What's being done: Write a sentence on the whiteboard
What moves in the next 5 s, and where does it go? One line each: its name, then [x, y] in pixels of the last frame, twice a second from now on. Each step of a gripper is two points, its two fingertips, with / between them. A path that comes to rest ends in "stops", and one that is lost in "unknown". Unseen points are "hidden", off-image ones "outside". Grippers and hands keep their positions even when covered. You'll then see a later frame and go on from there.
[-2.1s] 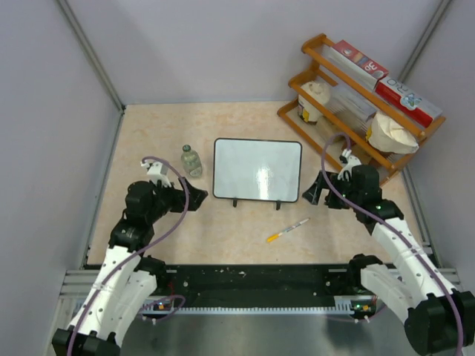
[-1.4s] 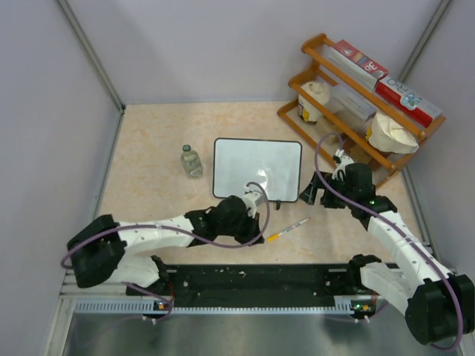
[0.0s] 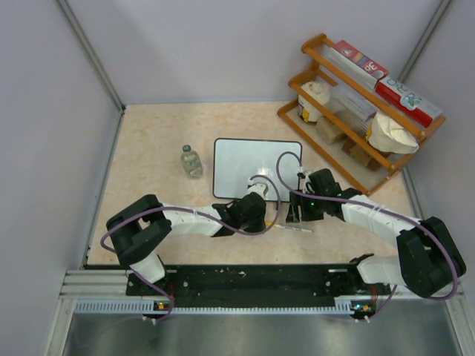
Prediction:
white marker with yellow cap: [289, 228] [289, 228] [286, 231] [281, 233] [281, 234] [281, 234] [277, 226] [274, 214] [275, 211] [274, 208] [266, 208]
robot's left gripper: [264, 226]/[264, 226] [269, 223]/[269, 223] [270, 222]/[270, 222] [255, 226]/[261, 227] [234, 218]/[251, 221] [224, 222]/[241, 225] [219, 224]/[236, 227] [237, 219]/[251, 225] [267, 220]/[276, 228] [279, 227]/[279, 227] [267, 225]/[267, 225]
robot's right gripper: [287, 220]/[300, 219] [281, 228]/[293, 226] [275, 233]/[283, 232] [278, 226]/[286, 224] [273, 224]/[278, 222] [274, 222]/[274, 222] [272, 219]/[272, 219] [272, 200]/[272, 200] [274, 197]/[274, 197] [275, 194]/[275, 194] [265, 204]/[282, 196]

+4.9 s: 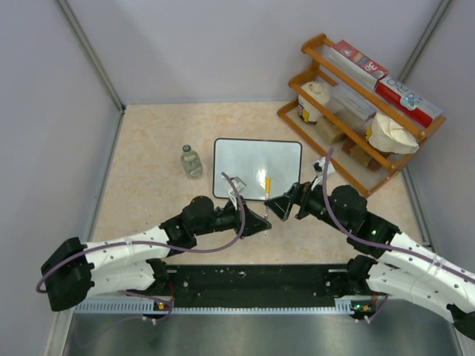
white marker with yellow cap: [267, 206] [263, 215] [265, 219] [265, 221] [266, 221] [266, 221] [270, 222] [271, 222] [272, 220] [276, 216] [276, 217]
robot's left gripper: [271, 225]/[271, 225] [264, 234]/[264, 234] [266, 238]/[266, 238] [267, 239]/[267, 239] [267, 240]/[267, 240] [264, 239]/[264, 239] [257, 231]/[262, 241] [246, 233]/[254, 243] [249, 233]/[258, 242] [266, 237]/[272, 245] [273, 236]/[273, 236]
robot's right gripper: [266, 201]/[283, 194] [260, 213]/[270, 202] [261, 214]/[264, 210] [261, 216]/[262, 214] [262, 218]/[263, 217] [263, 216]/[263, 216] [267, 217]/[267, 217] [269, 217]/[269, 217] [270, 216]/[270, 216] [274, 212]/[274, 212] [275, 213]/[275, 213]

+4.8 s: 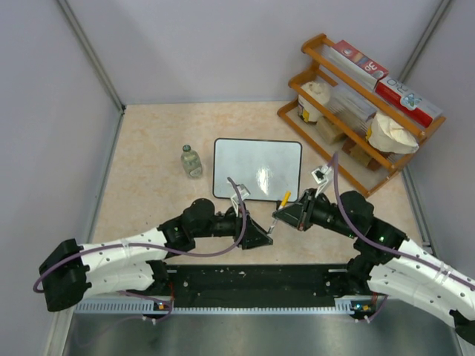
black-framed whiteboard: [258, 170] [258, 170] [258, 170] [258, 170] [258, 170] [258, 170] [258, 170] [258, 170] [258, 170] [258, 169] [257, 180]
white marker with yellow cap: [278, 216] [273, 218] [269, 219] [270, 221] [272, 222] [274, 221] [287, 209] [298, 204] stops
robot's left gripper: [269, 235]/[273, 241] [271, 236]/[271, 236] [264, 236]/[264, 236] [266, 240]/[266, 240] [266, 240]/[266, 240] [259, 231]/[262, 236] [226, 209]/[248, 214] [222, 211]/[243, 214] [228, 207]/[239, 208] [236, 203]/[237, 203] [236, 207]/[237, 207]
robot's right gripper: [274, 213]/[274, 213] [268, 217]/[275, 213] [265, 226]/[269, 217] [264, 225]/[264, 223] [266, 225]/[266, 224] [267, 223]/[267, 222] [282, 208]/[283, 208] [296, 201]/[297, 201] [295, 203]/[296, 203] stops

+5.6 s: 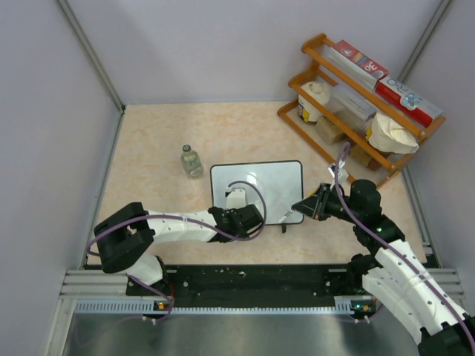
white marker with yellow cap: [298, 205] [299, 205] [299, 205] [298, 208] [300, 207] [300, 207] [300, 207] [301, 206] [300, 204] [296, 198] [293, 196]
robot's left gripper: [239, 232]/[240, 232] [237, 239]/[250, 239] [238, 240]/[251, 240] [248, 237]/[261, 239] [240, 239]/[255, 242] [218, 215]/[237, 217] [214, 215]/[233, 216] [202, 201]/[219, 200] [204, 190]/[217, 190] [207, 186]/[218, 188] [204, 183]/[217, 187]
robot's right gripper: [293, 205]/[294, 205] [293, 205]/[294, 205] [293, 205]/[294, 205] [294, 207]/[295, 207] [295, 207]/[296, 207] [295, 207]/[296, 207] [295, 207]/[296, 207] [296, 207]/[297, 206] [295, 204]/[296, 204] [292, 199]/[292, 198] [288, 195]/[289, 195]

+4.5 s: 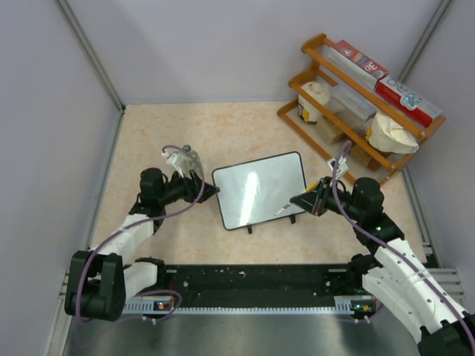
white marker with yellow cap: [296, 198] [293, 196] [293, 193] [289, 189] [285, 185] [277, 180] [273, 173] [269, 172] [260, 167] [250, 165] [251, 161]
robot's left gripper: [207, 186]/[218, 188] [204, 183]/[217, 186] [200, 171]/[214, 172] [201, 175]/[215, 178] [205, 181]/[218, 183] [210, 181]/[221, 183] [218, 184]/[224, 186] [221, 184]/[225, 186] [222, 186]/[224, 186] stops
robot's right gripper: [291, 198]/[292, 198] [288, 195]/[289, 195] [289, 193]/[290, 192] [284, 189]/[285, 189] [280, 186]/[281, 186] [271, 180]/[272, 180] [268, 174]/[269, 173] [263, 172]/[264, 172] [253, 167]/[254, 167] [244, 165]/[245, 164] [246, 160]/[247, 159]

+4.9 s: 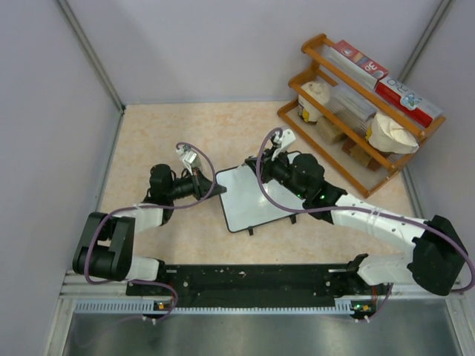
white marker with yellow cap: [251, 161] [251, 161] [251, 163] [250, 166] [250, 171] [250, 171] [250, 170] [251, 168] [256, 166] [254, 167] [252, 170]
robot's right gripper: [246, 159]/[247, 158] [245, 162]/[246, 162] [245, 162]/[246, 162] [244, 166]/[246, 165] [245, 171]/[247, 170] [244, 173]/[245, 173] [242, 174]/[244, 173] [246, 167]/[248, 167] [251, 165]/[252, 165] [251, 167]/[252, 166] [248, 170]/[250, 169]

